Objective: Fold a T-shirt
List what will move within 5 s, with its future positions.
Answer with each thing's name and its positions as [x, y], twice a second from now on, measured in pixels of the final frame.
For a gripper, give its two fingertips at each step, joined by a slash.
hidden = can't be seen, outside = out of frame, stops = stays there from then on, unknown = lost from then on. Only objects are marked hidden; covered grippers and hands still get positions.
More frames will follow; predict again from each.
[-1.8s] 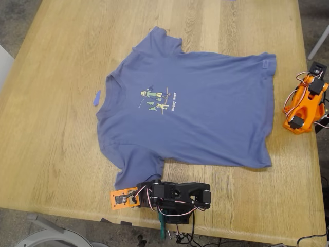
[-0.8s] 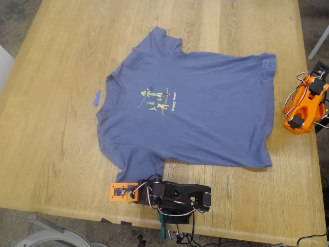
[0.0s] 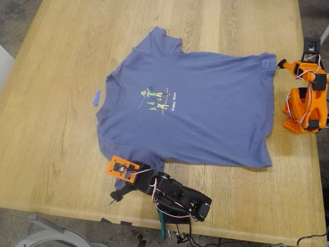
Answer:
left gripper: [113, 197]/[131, 176] [115, 184]/[134, 160] [120, 149]/[141, 129] [112, 144]/[132, 125] [105, 138]/[123, 120] [98, 134]/[115, 117] [91, 132]/[109, 116] [93, 128]/[110, 115] [99, 125]/[109, 117] [105, 123]/[111, 118] [111, 121]/[114, 118]
right gripper: [278, 65]/[296, 65] [275, 77]/[288, 65] [258, 96]/[259, 80] [232, 108]/[231, 92] [207, 120]/[204, 104] [192, 127]/[188, 112] [192, 127]/[190, 113] [194, 127]/[192, 112] [192, 129]/[190, 114] [190, 126]/[190, 112] [188, 123]/[190, 111]

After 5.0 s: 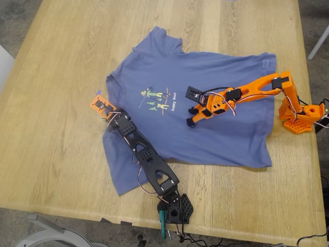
blue printed T-shirt: [182, 111] [184, 113] [185, 114] [187, 114] [188, 113] [189, 112] [190, 112] [195, 105] [199, 100] [202, 91] [208, 87]
left gripper: [111, 121]/[114, 118] [114, 120]/[116, 117] [117, 118]/[120, 115] [123, 115]/[125, 113] [126, 111]/[128, 109] [129, 106]/[132, 103] [130, 103]/[133, 101] [145, 94]/[149, 92] [159, 88]/[162, 87] [181, 83]/[184, 83] [214, 87]/[217, 88]
right gripper: [188, 123]/[190, 111] [188, 129]/[190, 117] [188, 134]/[191, 122] [189, 133]/[191, 123] [190, 131]/[190, 124] [191, 129]/[191, 125] [192, 127]/[191, 125] [198, 117]/[196, 115] [189, 102]/[188, 100] [187, 77]/[187, 75] [193, 58]/[193, 56]

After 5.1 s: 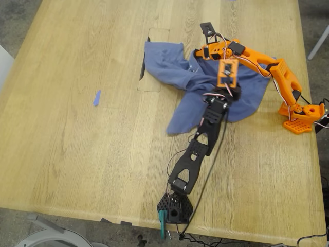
blue printed T-shirt: [209, 86] [208, 86] [207, 85] [207, 85] [207, 85] [205, 84] [202, 84] [198, 84] [197, 83] stops
left gripper: [221, 89]/[224, 89] [226, 98]/[229, 99] [231, 107]/[234, 109] [227, 105]/[230, 107] [223, 103]/[226, 105] [218, 102]/[221, 103] [213, 100]/[216, 101] [207, 96]/[210, 97] [204, 87]/[207, 88] [201, 76]/[204, 77] [203, 65]/[206, 66]
right gripper: [195, 55]/[195, 52] [195, 55]/[195, 52] [195, 55]/[195, 52] [195, 55]/[195, 52] [195, 55]/[195, 52] [195, 54]/[195, 52] [197, 54]/[197, 51] [198, 53]/[198, 50] [199, 50]/[199, 47] [201, 44]/[201, 41] [204, 36]/[205, 33]

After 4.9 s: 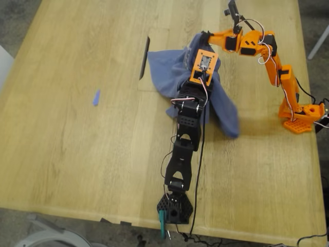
blue printed T-shirt: [194, 83] [203, 81] [213, 79] [224, 80] [235, 82] [242, 89] [244, 104] [237, 115] [233, 121] [227, 126] [219, 131]
left gripper: [202, 66]/[205, 67] [204, 60]/[208, 61] [207, 54]/[210, 55] [210, 66]/[213, 67] [212, 81]/[216, 83] [215, 92]/[219, 94] [224, 102]/[227, 104] [222, 110]/[225, 113] [218, 117]/[221, 119] [210, 117]/[213, 119] [200, 115]/[203, 117]
right gripper: [201, 38]/[202, 35] [215, 26]/[216, 23] [229, 14]/[231, 11] [248, 11]/[251, 7] [267, 11]/[269, 7] [275, 21]/[277, 17] [275, 35]/[276, 31] [270, 48]/[271, 44] [266, 58]/[266, 54] [249, 67]/[249, 63] [230, 74]/[230, 71]

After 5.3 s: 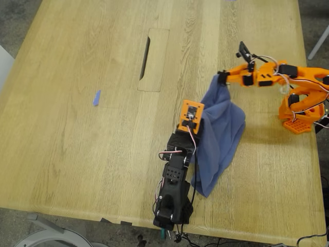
blue printed T-shirt: [214, 134] [209, 130] [197, 125] [189, 112] [186, 105] [183, 100] [184, 99] [190, 106] [192, 109] [192, 112] [192, 115]
left gripper: [194, 114]/[197, 115] [171, 109]/[174, 109] [152, 107]/[155, 105] [141, 96]/[145, 95] [137, 89]/[141, 88] [135, 83]/[139, 82] [136, 82]/[140, 81] [148, 93]/[152, 93] [159, 105]/[163, 105] [169, 117]/[173, 117] [180, 129]/[183, 129]
right gripper: [218, 79]/[218, 76] [202, 76]/[202, 73] [188, 72]/[189, 69] [181, 63]/[182, 60] [179, 54]/[180, 51] [178, 45]/[179, 42] [181, 41]/[182, 38] [194, 58]/[194, 54] [204, 69]/[204, 66] [213, 78]/[212, 75] [222, 87]/[221, 85]

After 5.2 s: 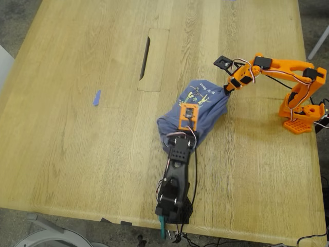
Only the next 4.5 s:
blue printed T-shirt: [192, 116] [196, 120] [194, 120] [194, 120] [195, 122] stops
left gripper: [184, 134]/[188, 134] [190, 152]/[194, 153] [184, 146]/[191, 148] [184, 147]/[193, 150] [185, 153]/[198, 158] [185, 151]/[199, 154] [181, 126]/[195, 128] [175, 120]/[185, 121] [175, 122]/[180, 121] [161, 122]/[165, 121]
right gripper: [226, 91]/[224, 89] [234, 101]/[232, 98] [230, 107]/[233, 98] [228, 105]/[234, 94] [232, 107]/[237, 94] [225, 107]/[228, 94] [207, 107]/[211, 100] [196, 113]/[197, 109] [195, 120]/[195, 117] [211, 114]/[210, 111]

